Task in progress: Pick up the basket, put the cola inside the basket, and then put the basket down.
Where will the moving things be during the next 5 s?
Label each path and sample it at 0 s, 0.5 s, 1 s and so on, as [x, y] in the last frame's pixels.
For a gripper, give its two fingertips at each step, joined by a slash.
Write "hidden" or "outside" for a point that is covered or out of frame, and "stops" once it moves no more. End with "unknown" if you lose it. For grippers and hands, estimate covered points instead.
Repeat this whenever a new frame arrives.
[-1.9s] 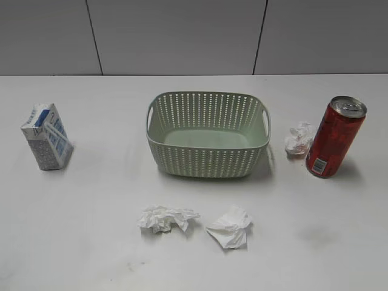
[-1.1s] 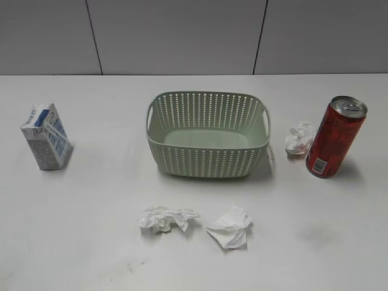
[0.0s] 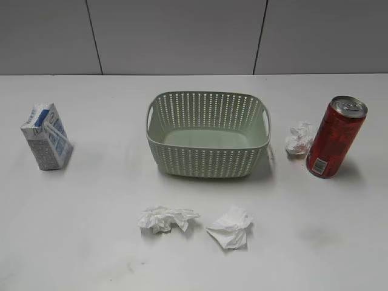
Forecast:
green perforated basket: [208, 135] [208, 135] [208, 135] [208, 135] [208, 135] [208, 134] [204, 125] [200, 115] [196, 105] [201, 146] [199, 146]
robot's left gripper: outside outside outside [95, 60]/[129, 70] [136, 113]/[166, 120] [147, 132]/[166, 135] [163, 139]/[164, 139] [150, 123]/[151, 123] [127, 98]/[127, 98] [134, 150]/[134, 150] [139, 139]/[139, 139]
robot's right gripper: outside outside outside outside outside outside outside outside outside outside [357, 90]/outside

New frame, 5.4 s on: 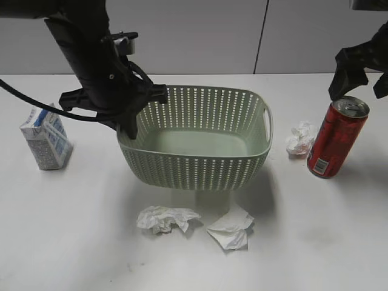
green perforated basket: [196, 138] [198, 136] [201, 135] [203, 136] [204, 140] [204, 143] [203, 144] [201, 145] [200, 140] [200, 135] [202, 124]
red cola can: [336, 136] [338, 137] [339, 138] [321, 121] [279, 80] [250, 69] [237, 95] [224, 121] [221, 119] [220, 113] [220, 102]
robot's left gripper: [134, 136]/[135, 136] [136, 134]/[136, 134] [137, 137]/[137, 137] [146, 132]/[147, 132] [148, 142]/[149, 142] [148, 141]/[148, 141] [147, 141]/[147, 141] [146, 139]/[146, 139] [142, 141]/[143, 141] [145, 141]/[146, 141] [148, 128]/[148, 128]
robot's right gripper: [336, 95]/[376, 94] [324, 114]/[363, 113] [325, 119]/[355, 118] [345, 89]/[377, 85] [289, 2]/outside [222, 68]/[252, 57] [208, 102]/[235, 91] [205, 102]/[232, 92] [203, 83]/[238, 70] [310, 32]/[348, 25] outside

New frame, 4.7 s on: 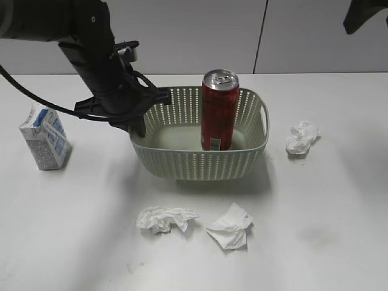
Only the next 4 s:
robot's left gripper: [144, 134]/[144, 134] [146, 138]/[146, 138] [143, 132]/[151, 131] [118, 123]/[152, 118] [40, 54]/[79, 58] outside/[13, 26] outside outside outside
robot's right gripper: [350, 28]/[387, 27] outside outside outside stops

